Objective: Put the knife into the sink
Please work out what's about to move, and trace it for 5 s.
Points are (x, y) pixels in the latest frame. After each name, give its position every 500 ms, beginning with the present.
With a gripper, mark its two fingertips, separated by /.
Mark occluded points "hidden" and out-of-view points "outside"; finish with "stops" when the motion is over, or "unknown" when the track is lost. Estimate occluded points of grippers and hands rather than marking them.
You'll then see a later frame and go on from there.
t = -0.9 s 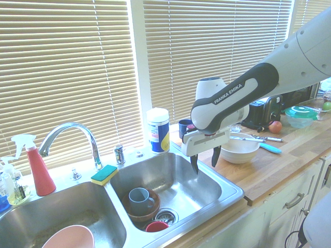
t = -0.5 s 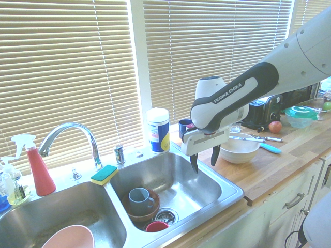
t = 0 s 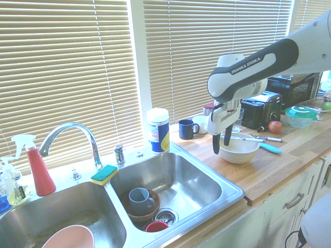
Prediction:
silver table knife: (241, 138) (241, 138) (241, 138) (241, 138) (241, 138) (241, 138) (242, 138) (242, 136) (228, 127) (195, 139) (170, 178)
robot gripper: (217, 154)/(226, 145) (237, 143)/(244, 135) (247, 140)/(253, 133) (245, 143)/(251, 136) (243, 146)/(249, 139) (246, 145)/(250, 139) (249, 143)/(251, 139) (249, 142)/(250, 139) (234, 133)/(236, 131) (198, 147)/(202, 145) (171, 184)/(175, 183)

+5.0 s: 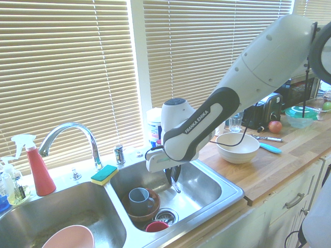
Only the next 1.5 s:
silver table knife: (170, 178) (171, 192) (169, 201) (169, 207)
robot gripper: (171, 184)/(175, 183) (172, 198)/(175, 196) (169, 205)/(172, 204) (167, 209)/(171, 207)

